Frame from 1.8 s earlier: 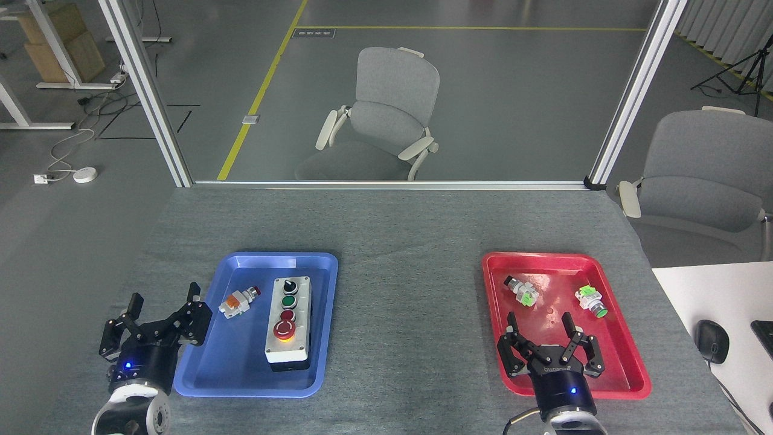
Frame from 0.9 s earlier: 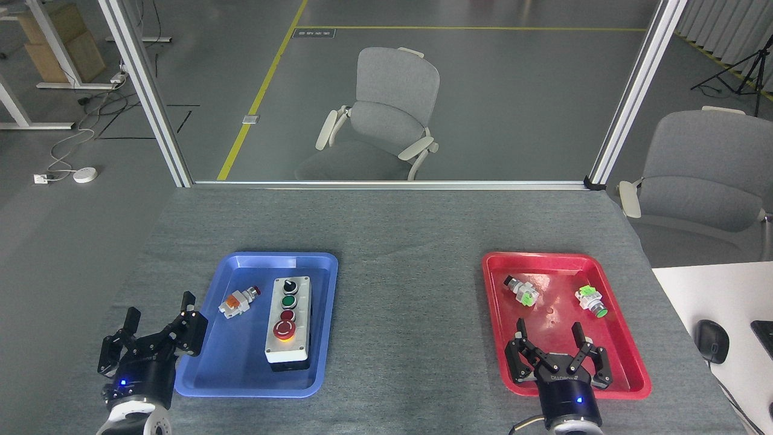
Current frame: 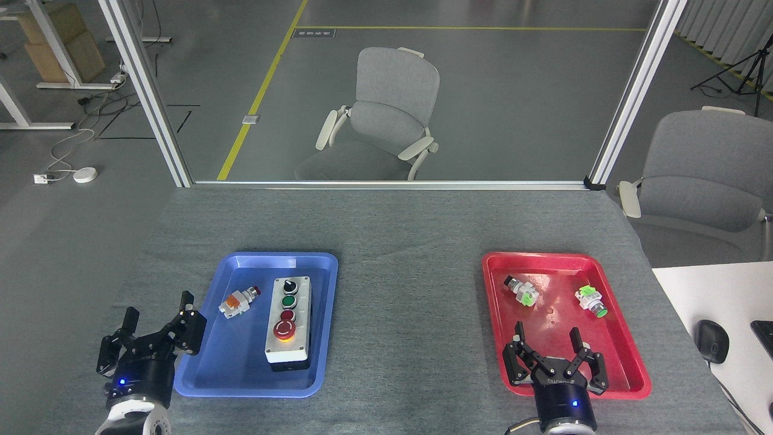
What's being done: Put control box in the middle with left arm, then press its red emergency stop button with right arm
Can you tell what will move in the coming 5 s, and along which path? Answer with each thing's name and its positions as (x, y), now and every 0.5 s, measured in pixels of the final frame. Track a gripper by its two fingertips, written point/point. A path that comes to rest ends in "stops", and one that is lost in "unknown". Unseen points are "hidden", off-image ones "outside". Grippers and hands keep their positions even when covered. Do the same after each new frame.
grey control box with buttons: (289, 323) (289, 323) (289, 323) (289, 323) (289, 323) (289, 323) (289, 323) (289, 323) (289, 322) (289, 313) (305, 289)
robot's left gripper: (133, 309)/(182, 294) (142, 318)/(192, 303) (161, 336)/(210, 323) (215, 375)/(270, 373) (263, 382)/(315, 379) (265, 370)/(314, 366) (261, 363)/(309, 358) (257, 350)/(304, 344) (263, 333)/(300, 329) (281, 327)/(281, 327) (279, 290)/(279, 290)

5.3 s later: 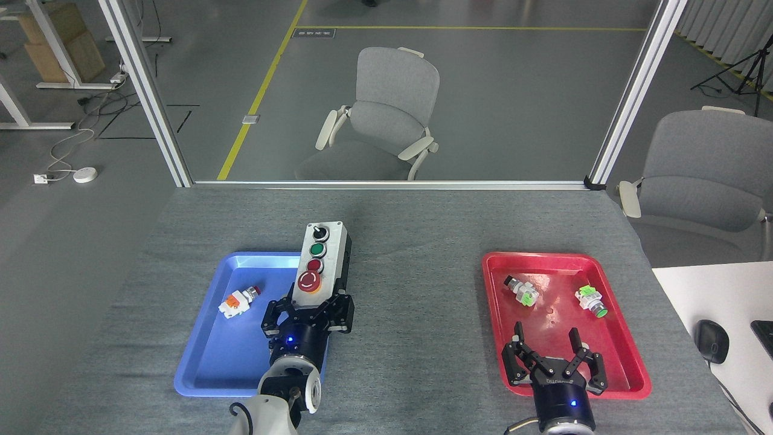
grey control box with buttons: (320, 268) (374, 293) (397, 301) (414, 311) (419, 317) (417, 321) (415, 327) stops
robot's left gripper: (313, 280)/(313, 280) (367, 304)/(367, 304) (392, 307)/(392, 307) (400, 318)/(407, 320) (395, 319)/(422, 330) (387, 323)/(425, 338) (383, 335)/(425, 352) (352, 355)/(396, 370) (248, 342)/(298, 349) (122, 326)/(173, 313) (109, 328)/(161, 315)
robot's right gripper: (569, 330)/(519, 325) (569, 331)/(520, 327) (567, 335)/(519, 331) (564, 334)/(517, 330) (559, 333)/(514, 330) (560, 333)/(514, 331) (560, 332)/(515, 329) (519, 326)/(515, 326) (478, 317)/(478, 317) (423, 316)/(423, 316) (401, 328)/(401, 328)

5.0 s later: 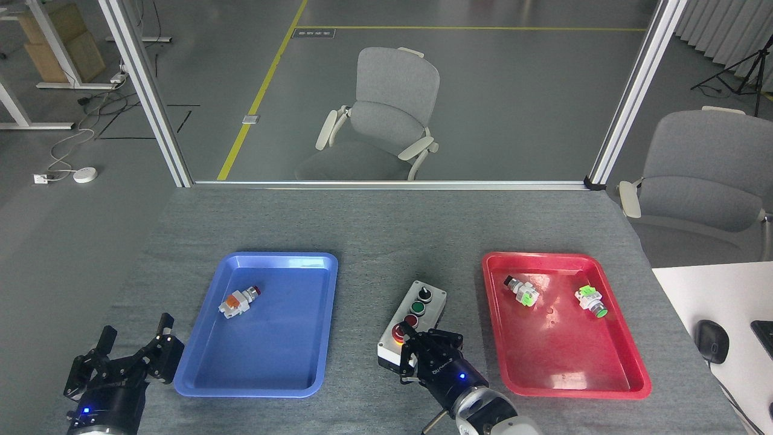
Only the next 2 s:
robot's left gripper: (109, 329)/(161, 315) (113, 324)/(165, 313) (117, 329)/(169, 317) (165, 348)/(212, 338) (167, 349)/(213, 339)
robot's right gripper: (402, 328)/(402, 328) (403, 332)/(403, 332) (483, 281)/(439, 292) (579, 299)/(533, 298) (602, 315)/(554, 312)

